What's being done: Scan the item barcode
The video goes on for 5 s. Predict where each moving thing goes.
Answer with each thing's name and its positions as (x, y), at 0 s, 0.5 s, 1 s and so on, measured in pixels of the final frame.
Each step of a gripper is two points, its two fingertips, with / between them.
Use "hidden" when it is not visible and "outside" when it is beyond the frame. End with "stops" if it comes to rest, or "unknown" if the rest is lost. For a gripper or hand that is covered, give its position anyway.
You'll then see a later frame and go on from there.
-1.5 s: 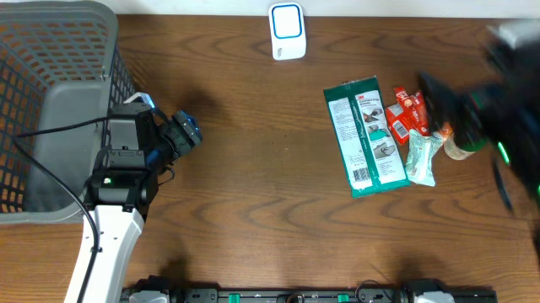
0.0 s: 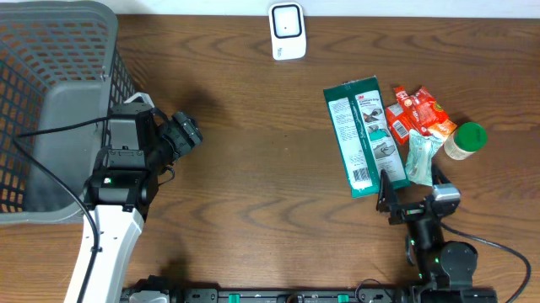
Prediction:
robot's left gripper: (164, 140)/(193, 120) (164, 140)/(193, 120) (162, 139)/(192, 119) (114, 160)/(148, 151) (97, 219)/(131, 212) (71, 177)/(110, 182) (123, 160)/(161, 157) (141, 174)/(179, 169) stops

